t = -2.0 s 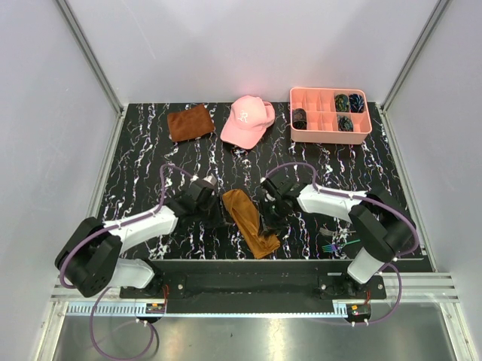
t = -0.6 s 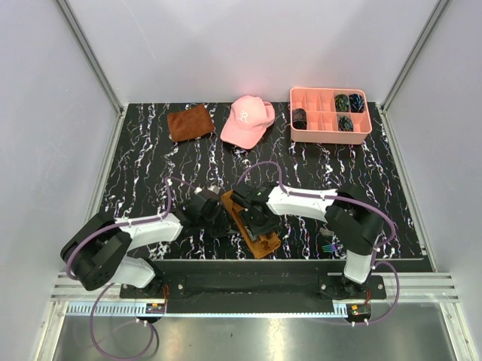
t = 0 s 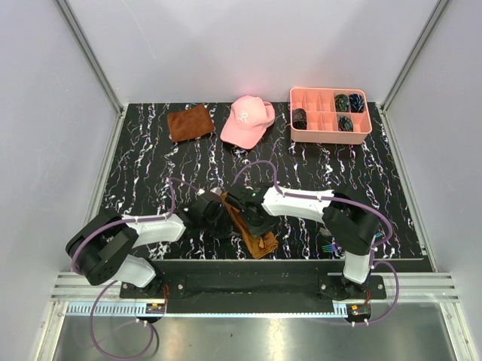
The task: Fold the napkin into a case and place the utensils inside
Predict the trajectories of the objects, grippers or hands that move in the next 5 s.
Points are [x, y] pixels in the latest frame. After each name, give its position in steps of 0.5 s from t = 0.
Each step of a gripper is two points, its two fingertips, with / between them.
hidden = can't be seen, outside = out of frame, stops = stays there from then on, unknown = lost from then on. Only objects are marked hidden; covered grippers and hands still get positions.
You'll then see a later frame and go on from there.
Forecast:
robot's left gripper: [238, 233]/[240, 232] [239, 234]/[241, 233] [240, 236]/[241, 235] [242, 237]/[242, 237] [237, 232]/[238, 231] [236, 213]/[237, 212] [237, 219]/[238, 218] [236, 217]/[236, 217] [235, 217]/[235, 216] [235, 214]/[235, 214] [235, 212]/[235, 212]
robot's right gripper: [258, 238]/[262, 237] [257, 239]/[263, 236] [260, 239]/[260, 239] [249, 241]/[249, 241] [246, 246]/[247, 246] [245, 246]/[245, 246] [244, 247]/[245, 246] [245, 239]/[256, 238] [243, 236]/[243, 236] [246, 238]/[248, 238] [251, 248]/[253, 248]

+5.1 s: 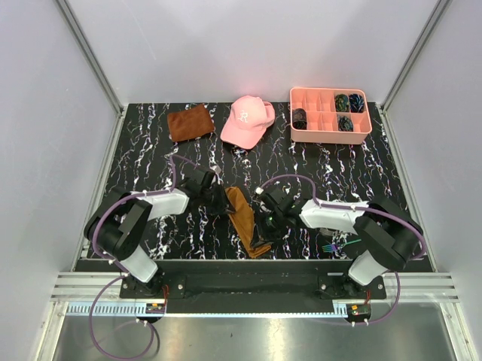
orange-brown cloth napkin: [246, 223] [243, 223] [244, 221] [242, 220] [242, 220] [242, 220] [241, 220] [236, 222] [228, 224] [220, 226] [228, 216]
robot's left gripper: [234, 211]/[234, 211] [233, 195]/[236, 194] [231, 197]/[233, 197] [216, 185]/[226, 180] [200, 212]/[209, 204] [191, 216]/[200, 207] [188, 216]/[197, 207] [186, 218]/[194, 209] [183, 215]/[191, 208] [181, 214]/[189, 207] [202, 213]/[210, 208]
robot's right gripper: [251, 247]/[253, 247] [249, 245]/[251, 245] [251, 246]/[254, 246] [237, 220]/[251, 218] [240, 239]/[257, 229] [233, 231]/[248, 220] [237, 233]/[244, 227] [235, 230]/[235, 230] [214, 235]/[214, 235] [227, 230]/[227, 230] [251, 202]/[268, 201]

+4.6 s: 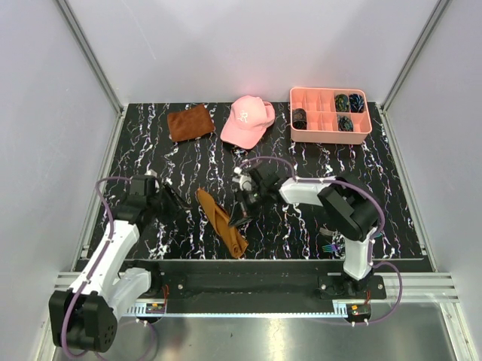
orange-brown cloth napkin: [222, 223] [229, 215] [234, 206] [234, 200] stops
silver fork: [346, 232] [346, 232] [346, 232] [346, 232] [346, 232] [346, 232] [346, 232] [346, 232] [343, 226] [316, 176] [259, 197]
robot's left gripper: [181, 214]/[190, 206] [205, 209]/[213, 204] [222, 187]/[226, 184] [218, 186]/[222, 183] [212, 200]/[217, 195] [211, 195]/[218, 191] [203, 197]/[212, 193] [248, 210]/[260, 211] [249, 211]/[262, 214] [235, 189]/[248, 186] [230, 179]/[238, 176]
robot's right gripper: [230, 226]/[230, 226] [251, 204]/[268, 202] [246, 236]/[249, 236] [256, 226]/[260, 225] [266, 202]/[277, 199] [264, 211]/[280, 212] [275, 198]/[296, 205] [343, 207]/[353, 227] [338, 226]/[341, 235] [312, 182]/[312, 182] [255, 210]/[255, 210]

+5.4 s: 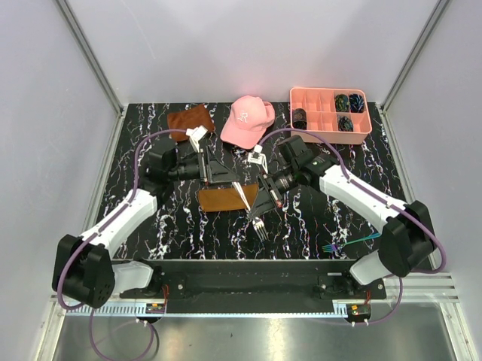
silver fork: [250, 211] [243, 195] [235, 190] [234, 187] [235, 185] [260, 163] [265, 176] [268, 188] [265, 191] [254, 188] [247, 190]
robot's left gripper: [236, 180]/[239, 177] [227, 168]/[227, 168] [209, 169]/[209, 169] [208, 167]/[208, 167] [208, 166]/[208, 166] [199, 178]/[208, 171] [211, 187]/[212, 187] [209, 192]/[209, 192] [203, 197]/[203, 197] stops
robot's right gripper: [250, 217]/[250, 217] [246, 207]/[254, 206] [252, 192]/[259, 195] [254, 190]/[260, 193] [254, 193]/[255, 194] [283, 169]/[283, 169] [290, 181]/[290, 181] [289, 182]/[289, 182] [285, 185]/[285, 185] [275, 181]/[275, 181] [267, 184]/[267, 184]

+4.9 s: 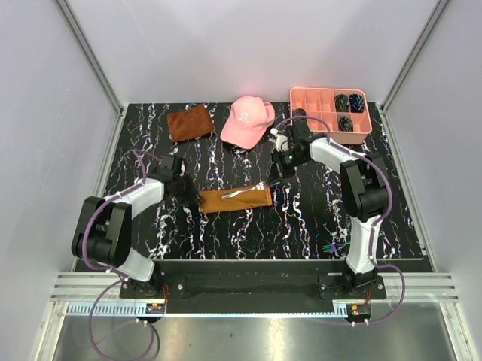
silver fork: [246, 190] [250, 188] [253, 189] [256, 189] [247, 191] [239, 193] stops
robot's left gripper: [202, 200]/[202, 200] [201, 200]/[201, 200] [202, 201]/[202, 201] [202, 201]/[202, 201] [202, 202]/[202, 202] [202, 203]/[202, 203] [201, 199]/[203, 198] [222, 188]/[230, 186] [234, 199]/[242, 200] stops
robot's right gripper: [267, 184]/[267, 184] [270, 183]/[270, 183] [275, 183]/[275, 183] [276, 184]/[276, 184] [267, 186]/[267, 186] [254, 188]/[254, 188] [247, 185]/[262, 187] [302, 169]/[324, 180] [341, 223]/[353, 246] [346, 231]/[352, 251] [346, 228]/[349, 243]

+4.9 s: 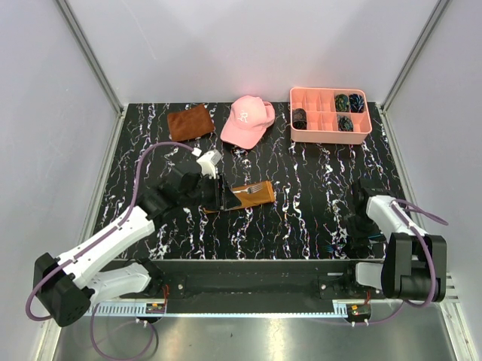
iridescent blue-green fork: [351, 242] [345, 219] [306, 206] [271, 203] [263, 204] [252, 196] [246, 189] [242, 182] [244, 185] [248, 186] [250, 185]
robot's left gripper: [234, 202]/[241, 202] [234, 198]/[241, 198] [229, 188]/[241, 185] [230, 190]/[239, 187] [239, 201]/[245, 198] [241, 197]/[241, 197] [227, 189]/[227, 189] [226, 184]/[226, 184] stops
robot's right gripper: [349, 232]/[353, 248] [343, 223]/[343, 223] [290, 180]/[290, 180] [271, 206]/[271, 206] [265, 210]/[265, 210] [258, 212]/[270, 191] [265, 181]/[282, 191] [259, 174]/[272, 190] [262, 172]/[280, 180] [281, 176]/[285, 178] [275, 180]/[276, 180]

